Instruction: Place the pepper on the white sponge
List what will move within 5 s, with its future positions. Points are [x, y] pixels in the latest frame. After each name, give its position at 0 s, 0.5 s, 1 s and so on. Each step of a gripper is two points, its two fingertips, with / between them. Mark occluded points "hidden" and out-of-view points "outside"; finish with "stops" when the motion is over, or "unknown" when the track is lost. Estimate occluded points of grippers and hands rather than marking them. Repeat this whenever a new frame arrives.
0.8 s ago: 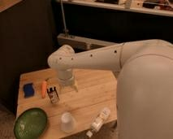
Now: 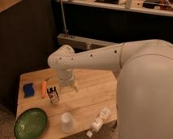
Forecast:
robot's right gripper: [61, 89]/[78, 87] [61, 89]/[78, 87] [61, 89]/[78, 87] [61, 88]/[78, 86] [62, 69]/[78, 69] [52, 58]/[67, 59] [41, 64]/[57, 63] [37, 72]/[52, 71] [37, 77]/[51, 75] [36, 81]/[50, 79] [37, 84]/[51, 82]

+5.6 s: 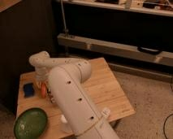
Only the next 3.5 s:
orange carrot-shaped pepper: [44, 89] [43, 85] [36, 80] [30, 81] [28, 85] [28, 88] [28, 90] [28, 90]
robot's right gripper: [38, 85]/[48, 84] [38, 83]/[48, 81] [30, 75]/[41, 74] [22, 78]/[34, 76] [21, 82]/[32, 80] [21, 86]/[32, 83] [17, 87]/[35, 83] [17, 86]/[36, 81]

